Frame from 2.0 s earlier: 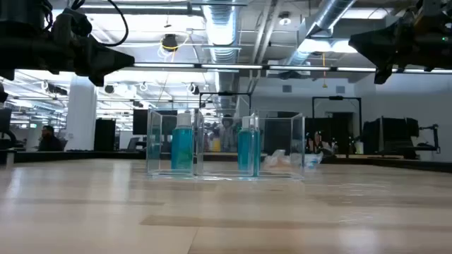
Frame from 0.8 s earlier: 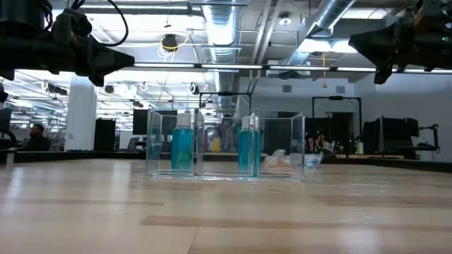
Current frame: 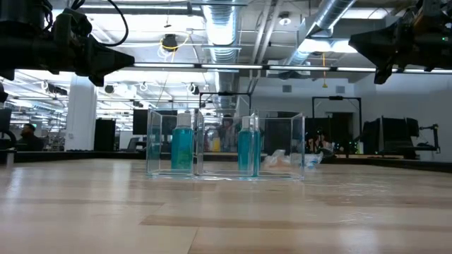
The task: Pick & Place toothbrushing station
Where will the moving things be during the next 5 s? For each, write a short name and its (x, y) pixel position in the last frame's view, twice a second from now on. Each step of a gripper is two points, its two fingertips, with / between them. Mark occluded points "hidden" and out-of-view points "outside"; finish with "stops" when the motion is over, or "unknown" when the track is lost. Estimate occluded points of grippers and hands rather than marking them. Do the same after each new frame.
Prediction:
robot's left gripper: (136, 62)/(136, 62) (137, 61)/(137, 61) (139, 69)/(139, 69) (140, 63)/(140, 63) (140, 56)/(140, 56) (139, 56)/(139, 56) (173, 43)/(173, 43) (190, 70)/(190, 70) (181, 83)/(182, 81) (178, 92)/(182, 82) (186, 107)/(191, 99)
robot's right gripper: (349, 41)/(348, 44) (349, 41)/(348, 44) (349, 41)/(348, 44) (354, 25)/(352, 29) (355, 25)/(354, 28) (357, 22)/(355, 26) (338, 3)/(338, 6) outside outside stops

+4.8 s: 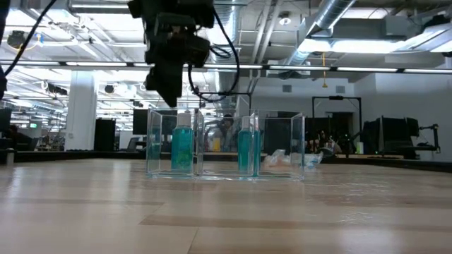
blue mouthwash bottle: (182, 143) (182, 143) (182, 143) (182, 143) (182, 143) (182, 143) (182, 143) (182, 143) (183, 143) (189, 130) (204, 98)
robot's left gripper: (174, 107)/(178, 99) (189, 102)/(196, 93) (178, 104)/(183, 96) (177, 109)/(181, 102) (176, 124)/(181, 118) (191, 115)/(195, 108) (184, 116)/(188, 109) (180, 123)/(184, 117) (181, 123)/(184, 118) (183, 123)/(185, 119) (199, 91)/(201, 87)

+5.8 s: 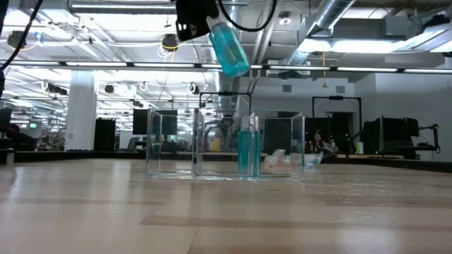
blue mouthwash bottle: (227, 47) (222, 64) (208, 87) (214, 97) (216, 115) (218, 117) (218, 119) (198, 123) (194, 131) (198, 140) (206, 140)
clear acrylic organizer: (225, 145) (223, 145) (219, 145) (219, 145) (219, 145) (219, 145) (219, 145) (204, 145) stops
robot's left gripper: (214, 32)/(214, 22) (214, 58)/(215, 50) (199, 68)/(200, 61) (205, 77)/(206, 70) (208, 92)/(209, 86) (210, 94)/(211, 88) (211, 95)/(211, 90) (193, 100)/(193, 95) (190, 106)/(190, 102) (196, 117)/(196, 114) (201, 116)/(202, 111)

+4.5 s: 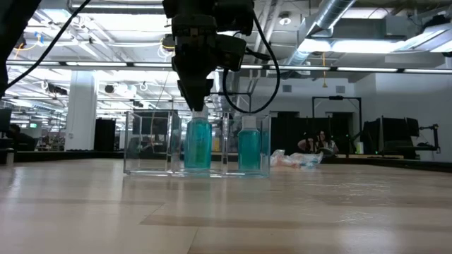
blue mouthwash bottle: (249, 145) (249, 148) (249, 163) (249, 163) (249, 163) (249, 163) (249, 163) (249, 163) (249, 163) (249, 163) (255, 163)
robot's left gripper: (196, 117)/(196, 114) (201, 116)/(202, 111) (204, 115)/(205, 109) (201, 99)/(203, 92) (217, 59)/(223, 51) (204, 43)/(209, 35) (203, 94)/(210, 83) (226, 117)/(235, 104) (226, 144)/(237, 132) (230, 143)/(242, 131) (251, 155)/(263, 143)
robot's right gripper: outside outside outside outside outside (293, 24)/(296, 26) (270, 3)/(274, 7) outside outside outside outside

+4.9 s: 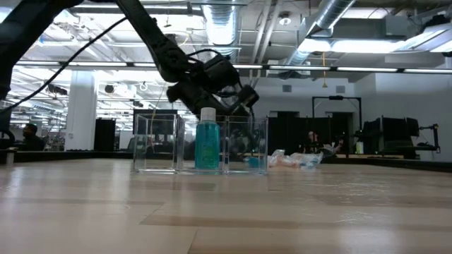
blue mouthwash bottle: (253, 163) (263, 164) (265, 163) (269, 163) (275, 157) (289, 99) (251, 49) (220, 29) (217, 25) (214, 21) (215, 21)
robot's left gripper: (245, 158)/(257, 146) (254, 166)/(266, 153) (252, 165)/(264, 154) (259, 160)/(261, 158) (270, 149)/(270, 149) (282, 94)/(282, 94) (243, 45)/(243, 45) (212, 28)/(212, 27) (209, 24)/(209, 24) (208, 21)/(208, 20) (208, 21)/(208, 20)
robot's right gripper: outside outside outside outside outside outside outside outside outside outside/(235, 2) outside/(231, 3)

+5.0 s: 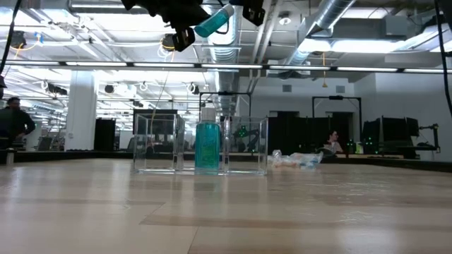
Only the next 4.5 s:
blue mouthwash bottle: (215, 21) (211, 11) (211, 8) (212, 3) (212, 1) (215, 2) stops
robot's left gripper: (208, 21)/(208, 20) (203, 7)/(203, 7) (204, 8)/(204, 8) outside outside (211, 0)/(211, 0) stops
robot's right gripper: outside/(231, 3) outside/(225, 7) outside/(225, 1) outside/(223, 0) outside outside outside/(224, 2) outside/(225, 1) stops

